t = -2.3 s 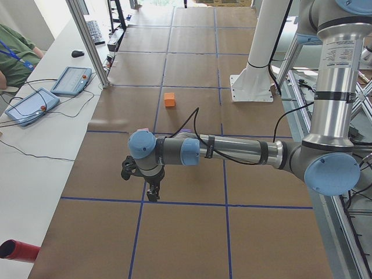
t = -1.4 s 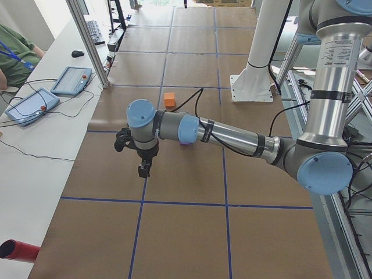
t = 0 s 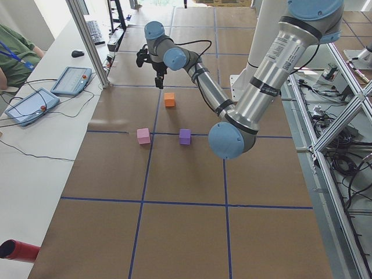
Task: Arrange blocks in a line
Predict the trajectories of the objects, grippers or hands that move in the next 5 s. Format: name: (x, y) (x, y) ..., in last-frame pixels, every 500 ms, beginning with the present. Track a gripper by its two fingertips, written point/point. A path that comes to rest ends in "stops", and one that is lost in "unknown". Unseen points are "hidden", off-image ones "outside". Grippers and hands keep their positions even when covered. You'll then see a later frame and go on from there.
orange block: (169, 99) (169, 99) (169, 99) (169, 99) (169, 99) (168, 98) (168, 98) (167, 97) (166, 97) (164, 108) (162, 119)
robot's left gripper: (165, 87)/(168, 75) (167, 88)/(169, 77) (172, 94)/(172, 83) (169, 98)/(168, 89) (167, 101)/(166, 92) (169, 104)/(169, 94) (171, 105)/(171, 97) (169, 101)/(169, 95) (169, 101)/(169, 94) (163, 114)/(164, 108) (161, 128)/(162, 122)

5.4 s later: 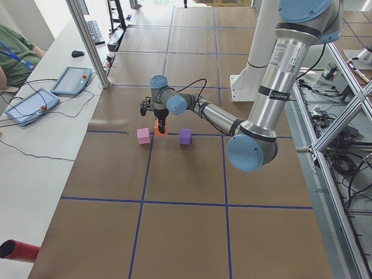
robot's left gripper: (163, 134)/(164, 127) (162, 137)/(163, 131) (164, 137)/(165, 130) (165, 138)/(166, 131) (164, 138)/(165, 131) (166, 138)/(166, 130) (166, 139)/(166, 126) (166, 130)/(167, 118) (153, 126)/(158, 113) (143, 161)/(151, 145) (157, 198)/(164, 178)

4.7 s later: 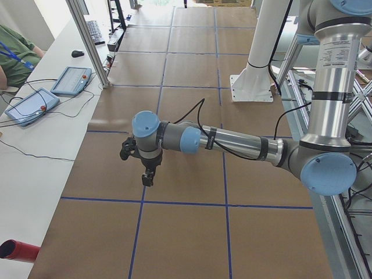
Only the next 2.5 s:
robot's left gripper: (151, 184)/(158, 165) (159, 205)/(166, 185) (160, 209)/(166, 188) (161, 212)/(167, 191) stops

